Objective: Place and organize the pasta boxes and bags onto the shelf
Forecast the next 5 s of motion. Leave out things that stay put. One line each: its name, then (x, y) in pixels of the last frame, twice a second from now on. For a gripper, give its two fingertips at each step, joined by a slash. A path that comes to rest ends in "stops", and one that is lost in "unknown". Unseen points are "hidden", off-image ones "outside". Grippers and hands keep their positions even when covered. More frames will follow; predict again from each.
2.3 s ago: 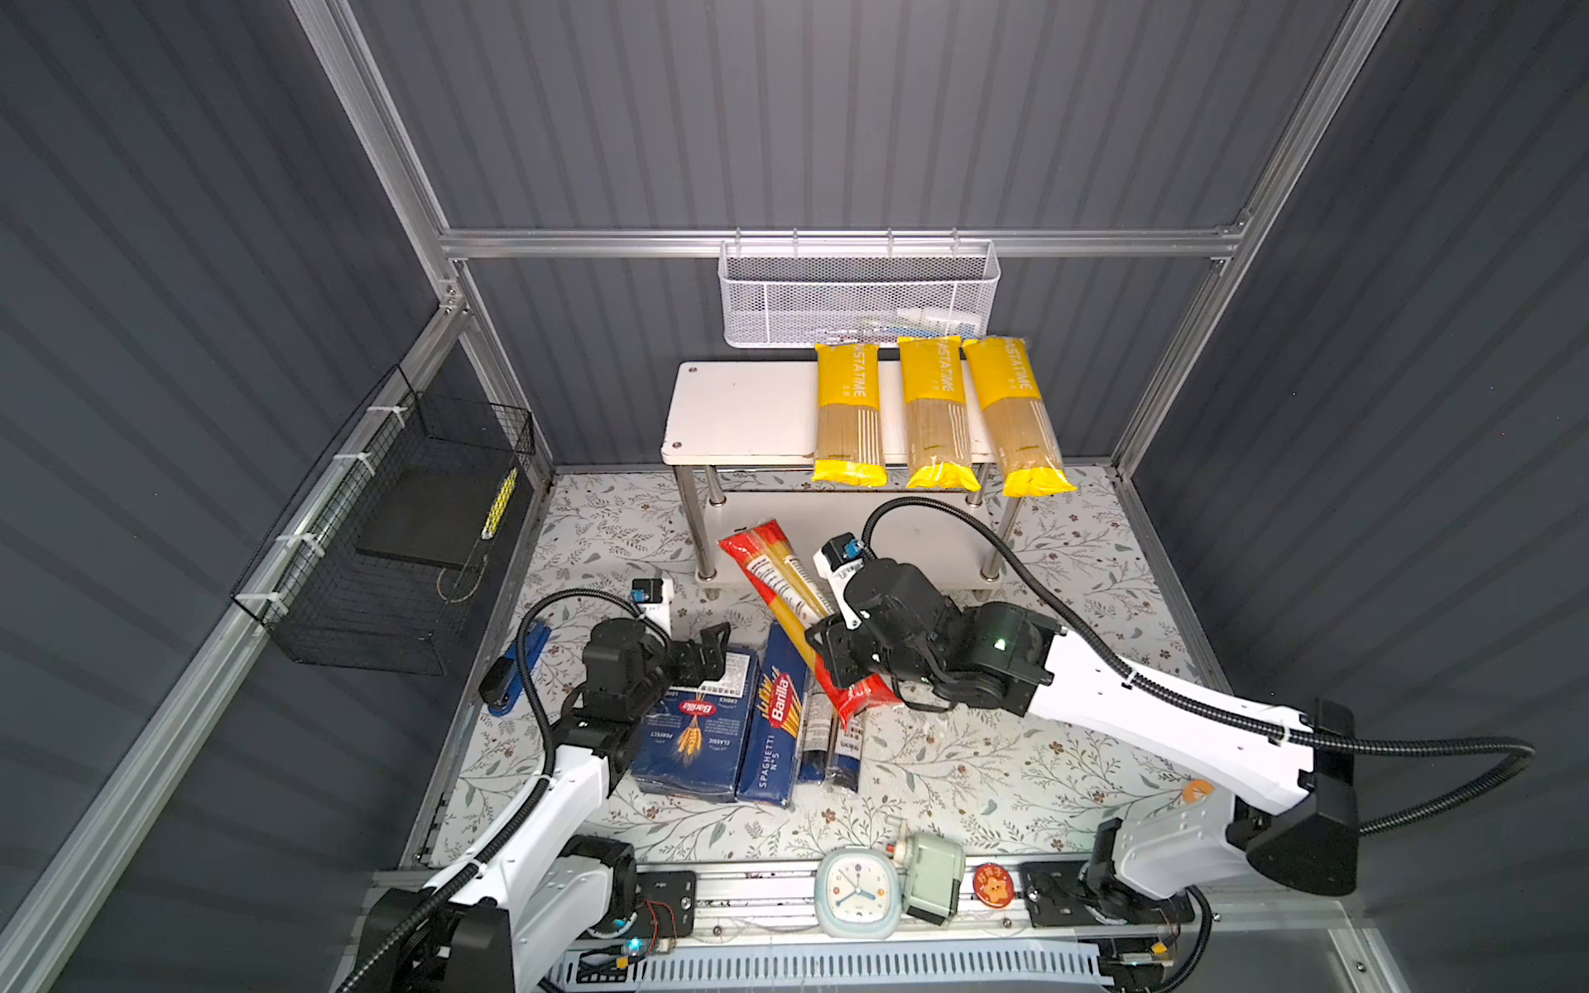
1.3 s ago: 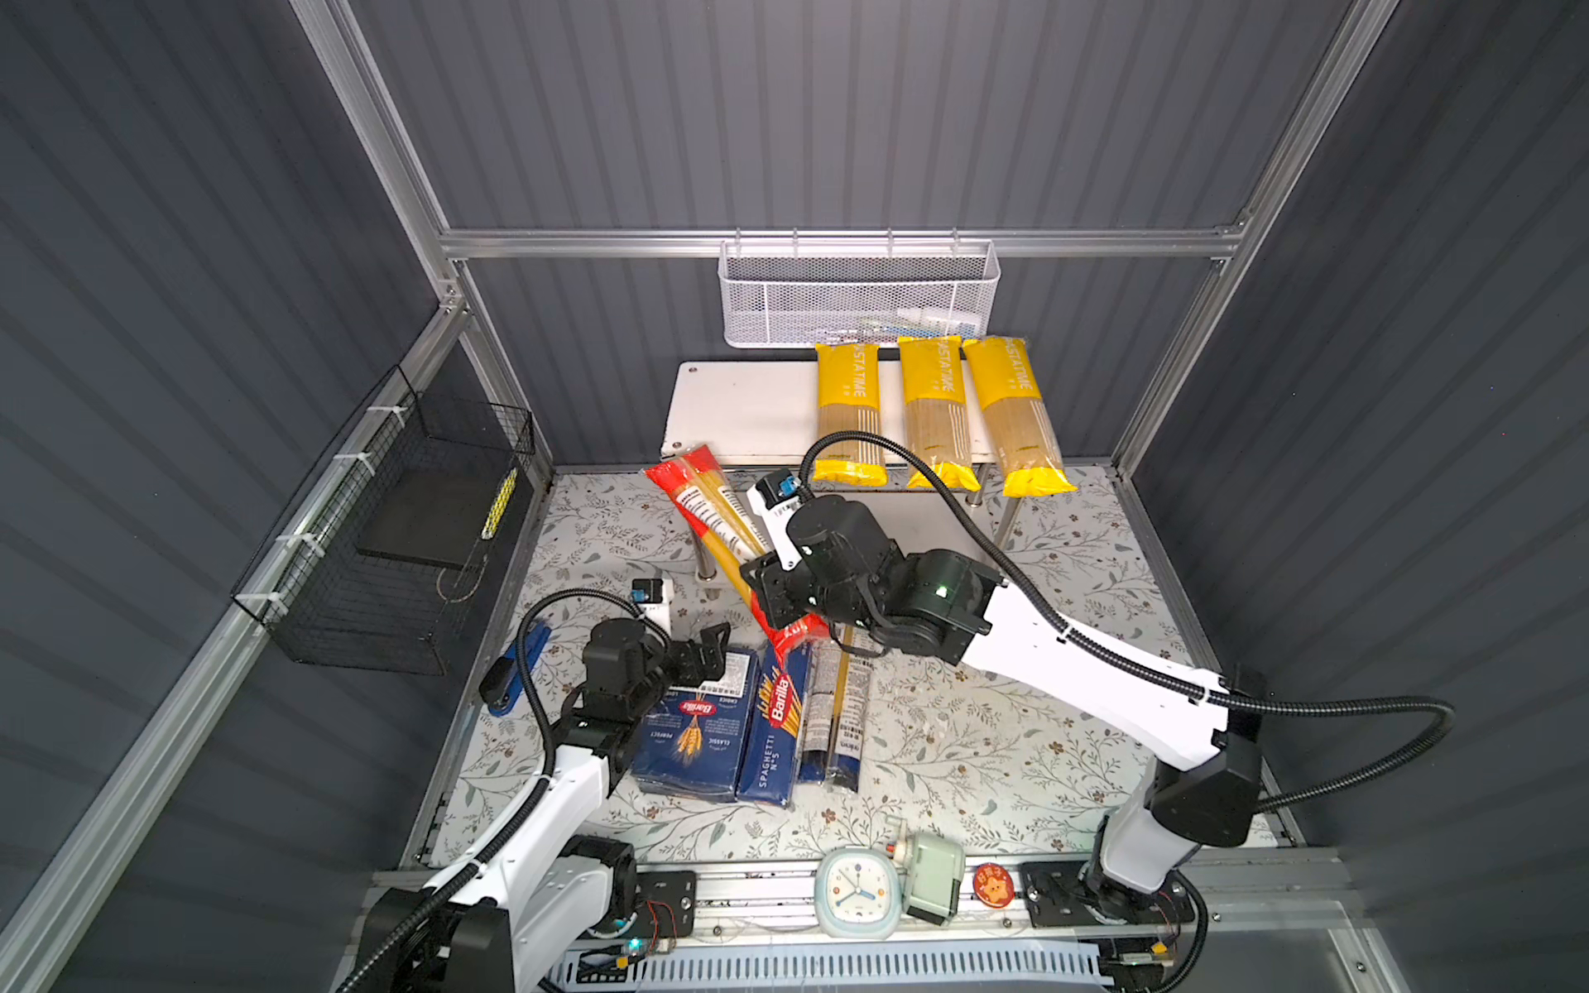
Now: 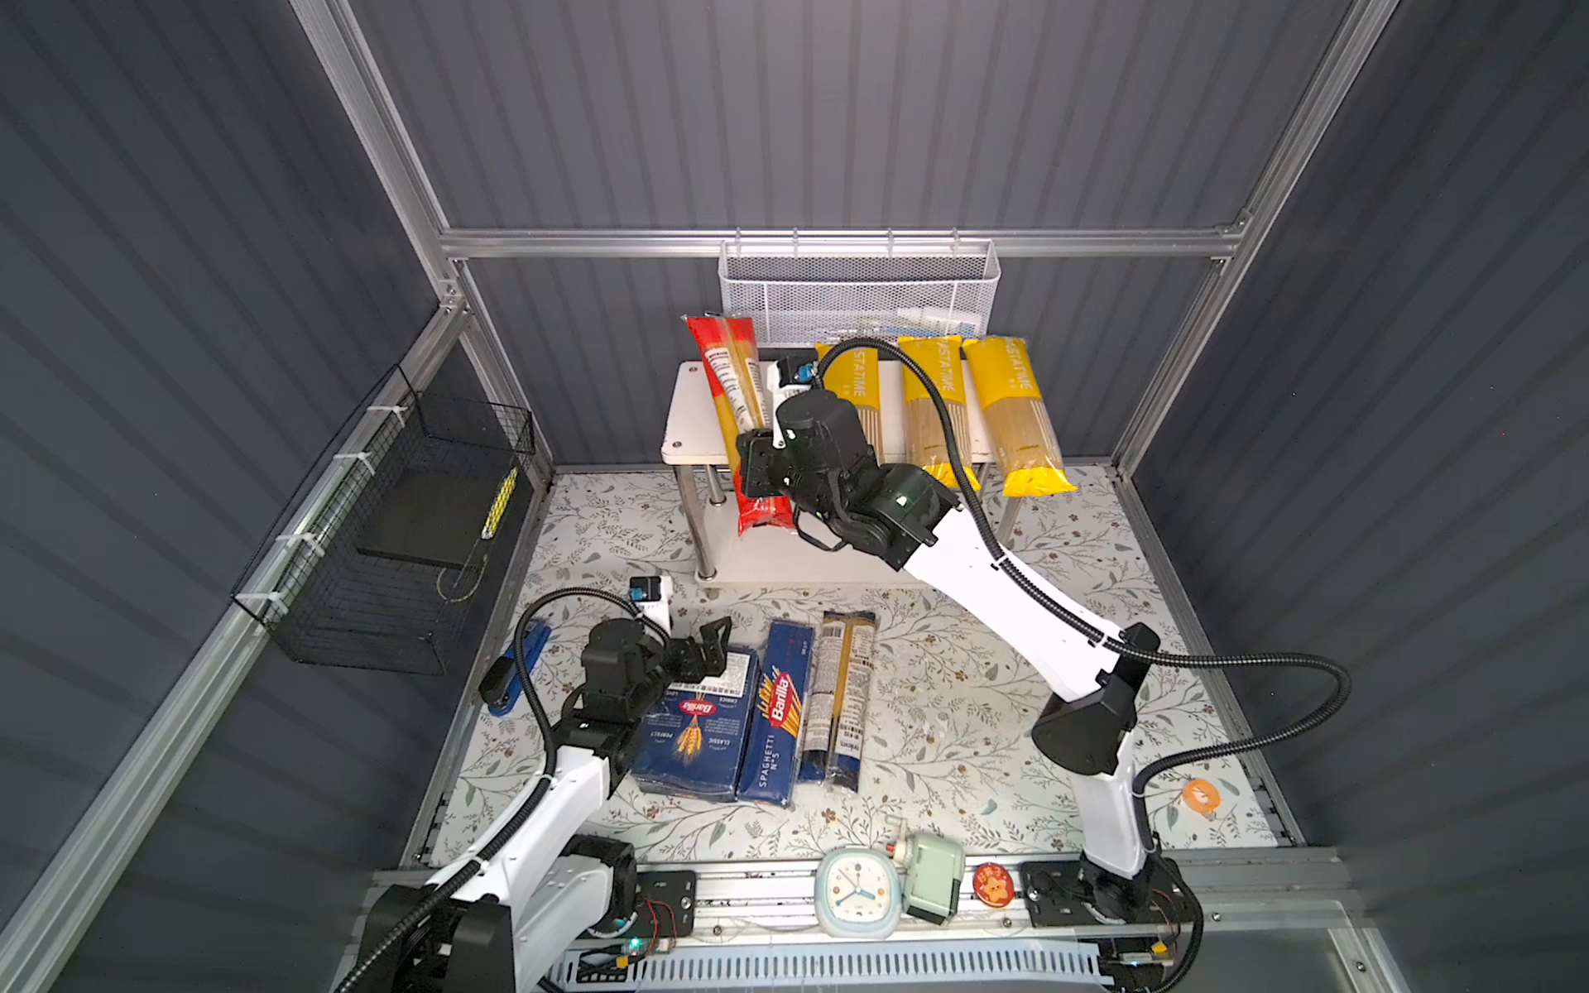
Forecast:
robot's left gripper: (674, 616)/(727, 620) (675, 616)/(728, 620) (675, 616)/(728, 620) (675, 616)/(728, 620) (675, 616)/(728, 620) (675, 616)/(728, 621) (674, 617)/(727, 621) (656, 631)/(712, 631) (639, 659)/(693, 649) stops
robot's right gripper: (737, 440)/(754, 439) (740, 414)/(756, 416) (749, 377)/(777, 383) (726, 397)/(765, 397) (743, 484)/(784, 471) (732, 521)/(773, 505) (709, 519)/(752, 502) (694, 535)/(739, 510) (784, 629)/(825, 600) (864, 693)/(913, 683) (835, 706)/(892, 701)

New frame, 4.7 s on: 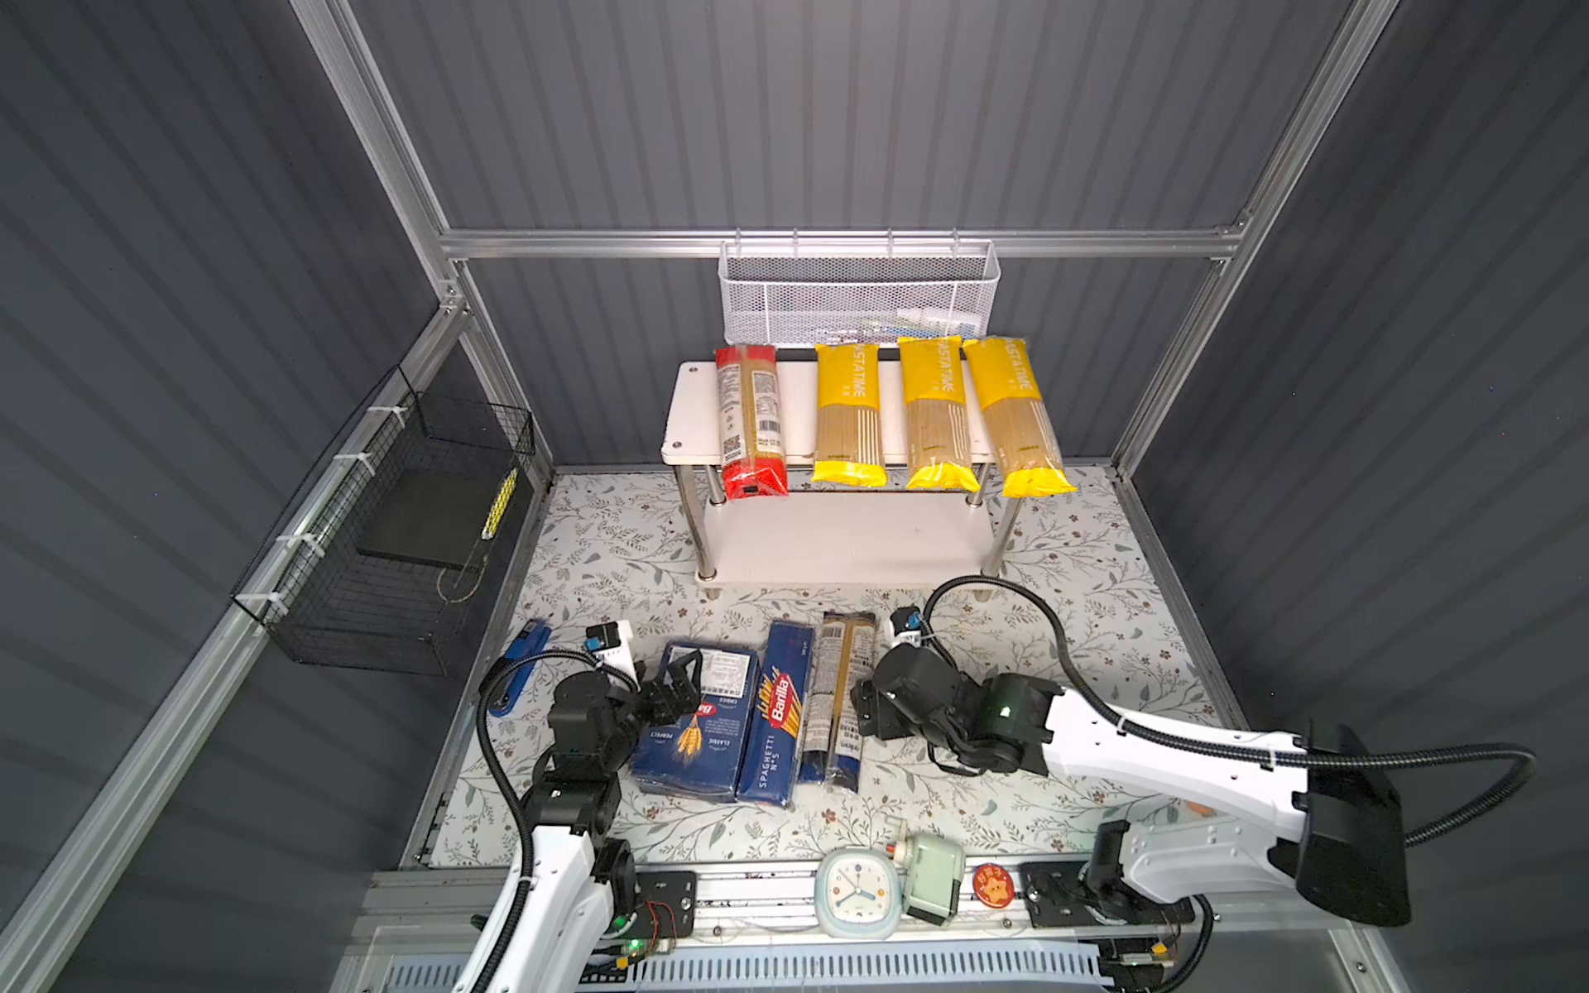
robot's right gripper: (853, 694)/(905, 688) (821, 709)/(880, 703) (811, 716)/(871, 709) (812, 717)/(873, 710) (815, 721)/(876, 713) (852, 730)/(913, 719) (836, 722)/(896, 705) stops

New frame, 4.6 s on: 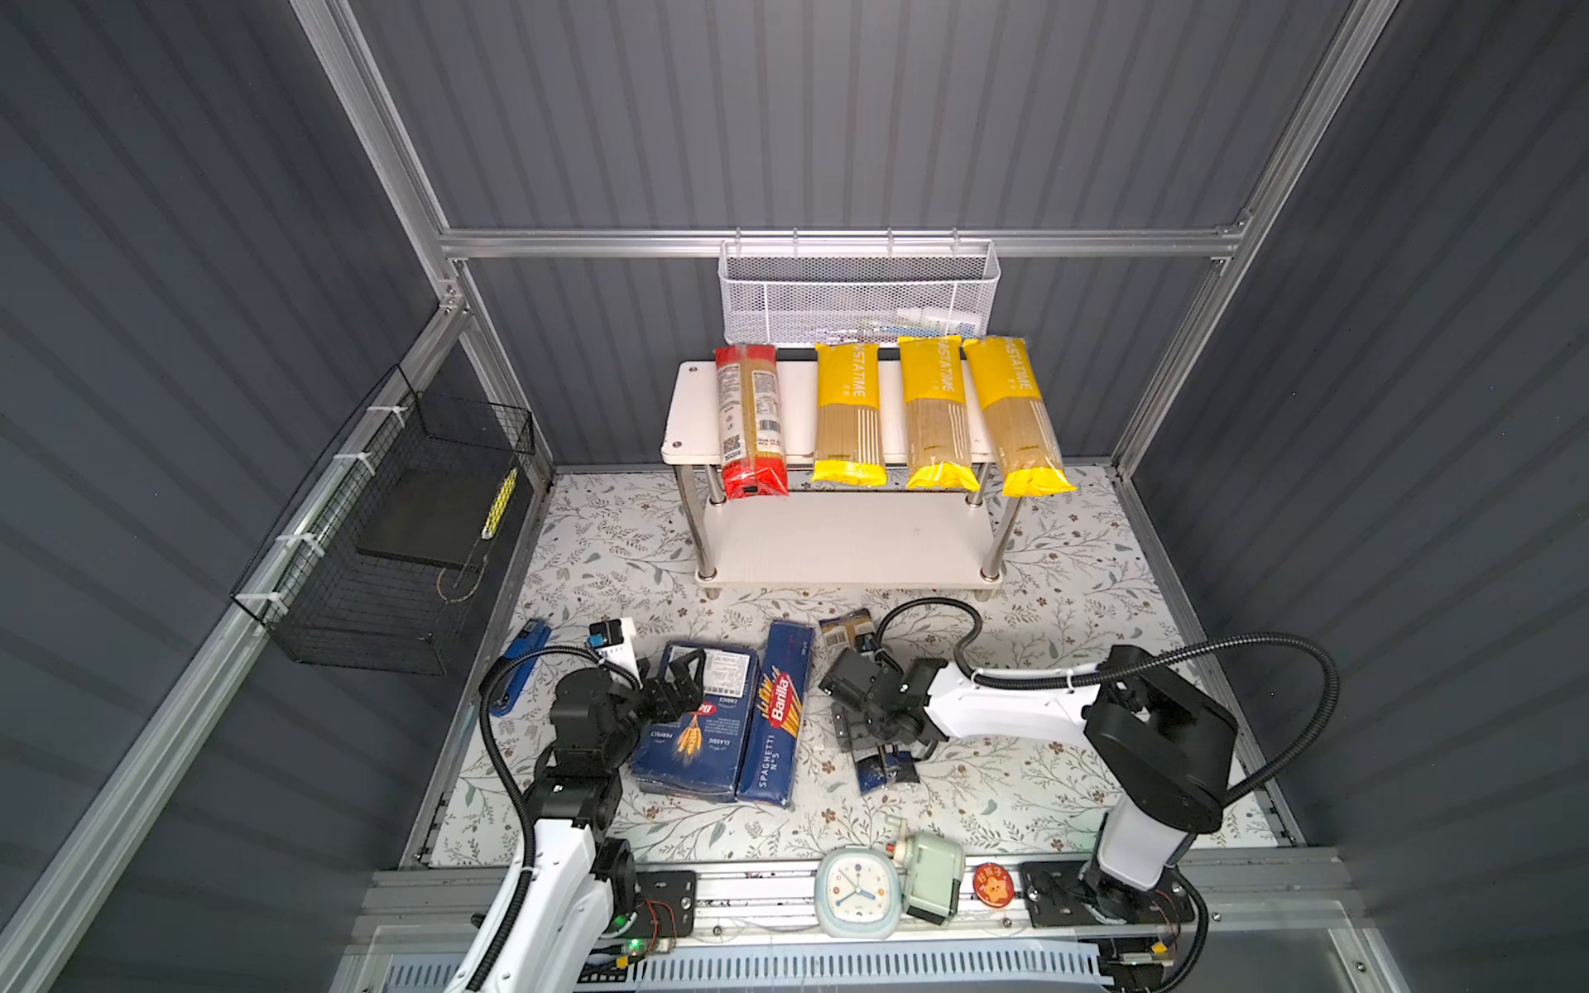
clear spaghetti bag with blue end: (866, 700) (868, 699) (869, 698) (874, 693) (886, 685) (911, 668) (929, 648) (941, 618) (948, 588) (950, 569) (947, 564)
robot's right gripper: (846, 726)/(899, 715) (849, 725)/(894, 715) (857, 721)/(890, 714) (867, 715)/(889, 712) (883, 701)/(903, 699) (912, 682)/(931, 680) (929, 663)/(947, 661) (942, 630)/(960, 630) (946, 603)/(963, 604) (945, 581)/(962, 582) (938, 576)/(958, 577)

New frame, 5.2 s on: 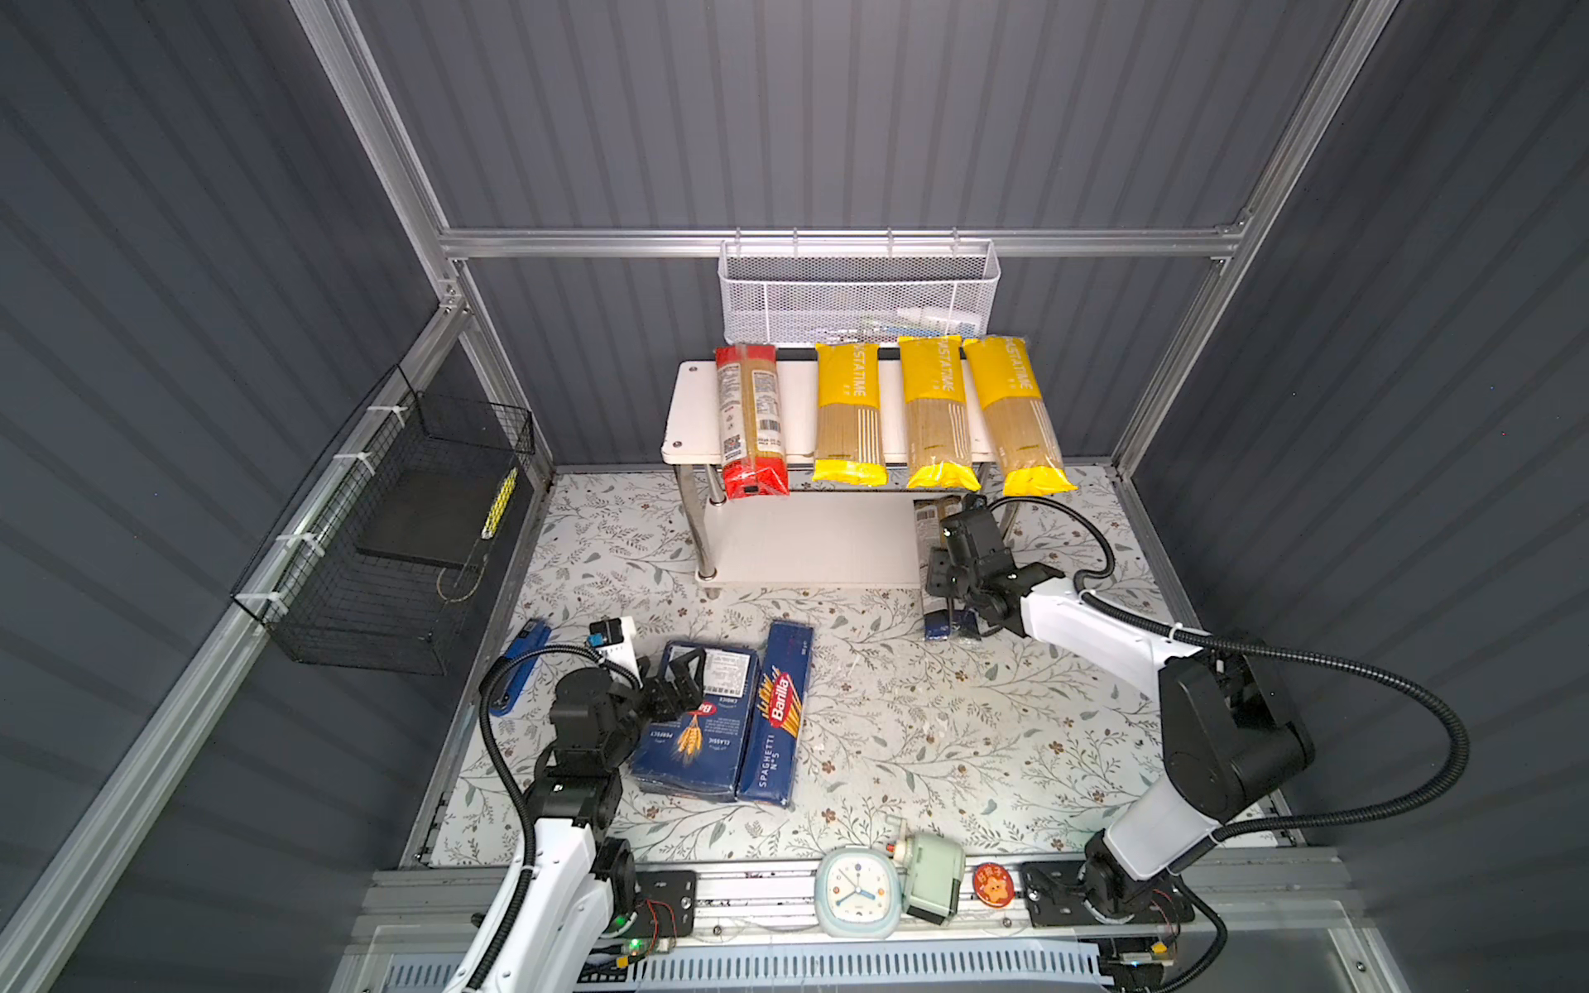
robot's right gripper: (932, 564)/(965, 567) (934, 576)/(978, 583) (923, 634)/(964, 640) (908, 644)/(948, 652) (899, 628)/(941, 635) (899, 620)/(944, 626) (897, 624)/(943, 629) (833, 684)/(882, 677) (775, 723)/(830, 712) (760, 735)/(818, 722) (761, 734)/(820, 720)

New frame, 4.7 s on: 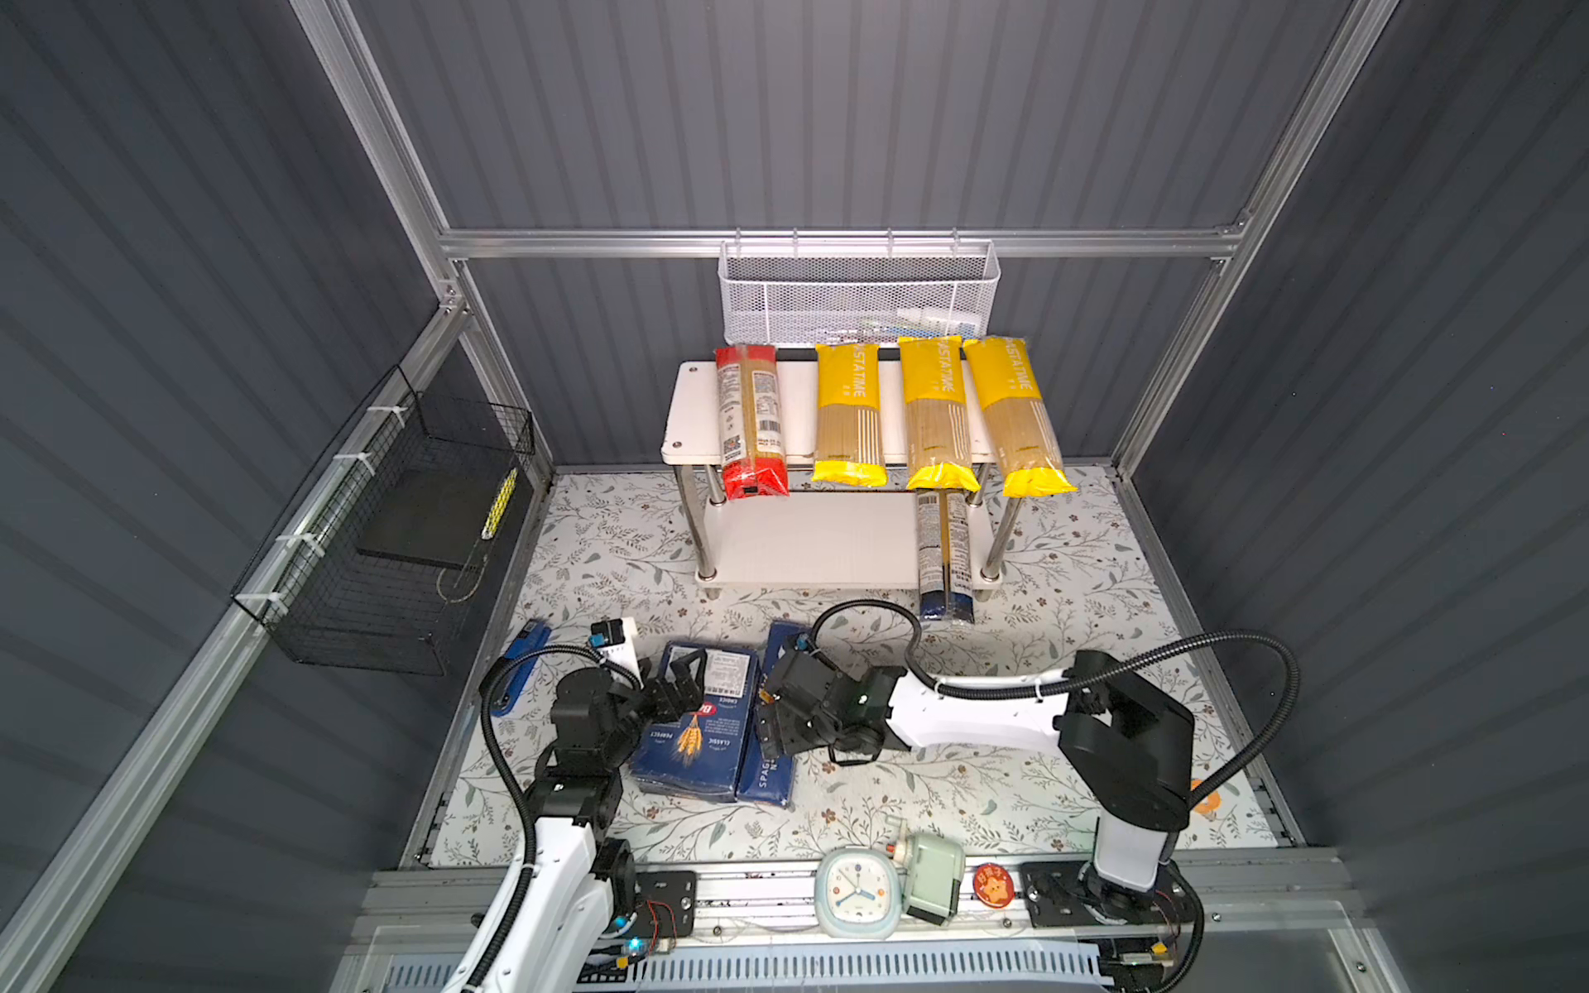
narrow blue Barilla spaghetti box: (777, 712) (777, 712) (777, 712) (777, 712) (777, 712) (782, 712) (807, 703) stops
robot's right gripper: (757, 733)/(816, 719) (761, 736)/(819, 720) (771, 734)/(830, 718) (799, 727)/(858, 713) (761, 737)/(820, 723) (771, 738)/(831, 723) (812, 729)/(873, 716) (801, 735)/(861, 711) (797, 751)/(855, 724) (796, 751)/(850, 727) (811, 743)/(852, 727)

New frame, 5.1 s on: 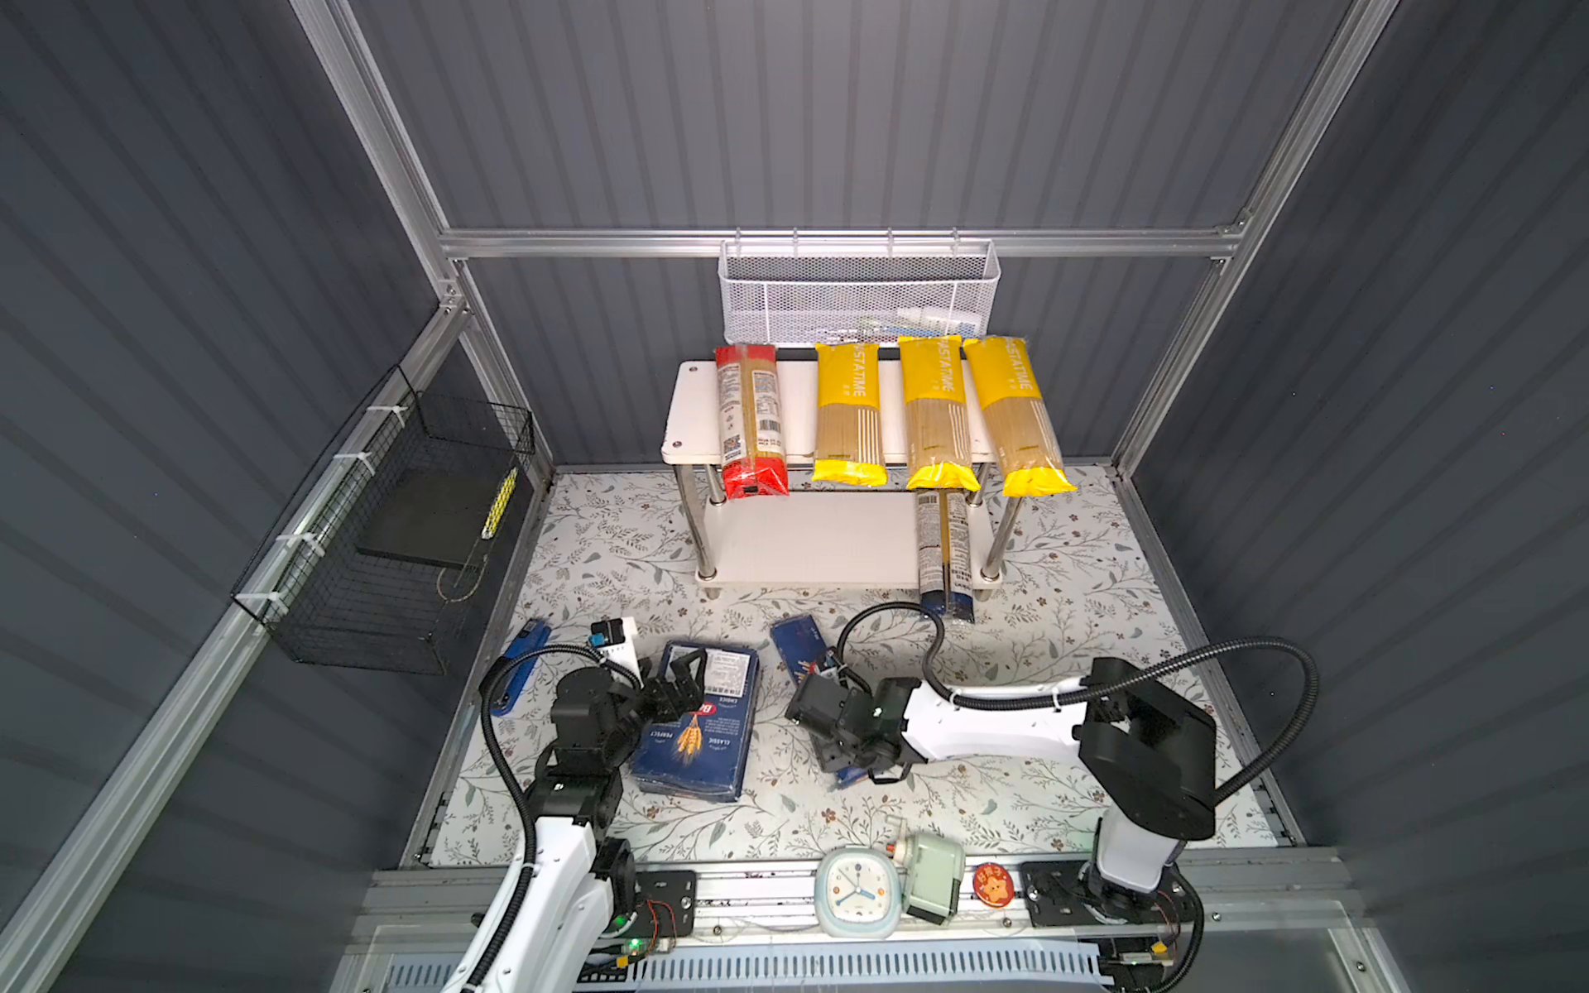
narrow blue Barilla spaghetti box: (824, 700) (835, 692) (846, 689) (852, 698) (852, 698) (852, 698) (852, 698) (855, 697) (864, 688) (873, 662) (893, 617)
robot's right gripper: (822, 740)/(860, 726) (830, 723)/(861, 713) (847, 698)/(873, 691) (838, 707)/(885, 695) (824, 723)/(884, 703) (826, 722)/(884, 703) (828, 715)/(877, 701) (837, 709)/(870, 700) (848, 698)/(876, 692) (858, 673)/(885, 667) (877, 624)/(903, 622)

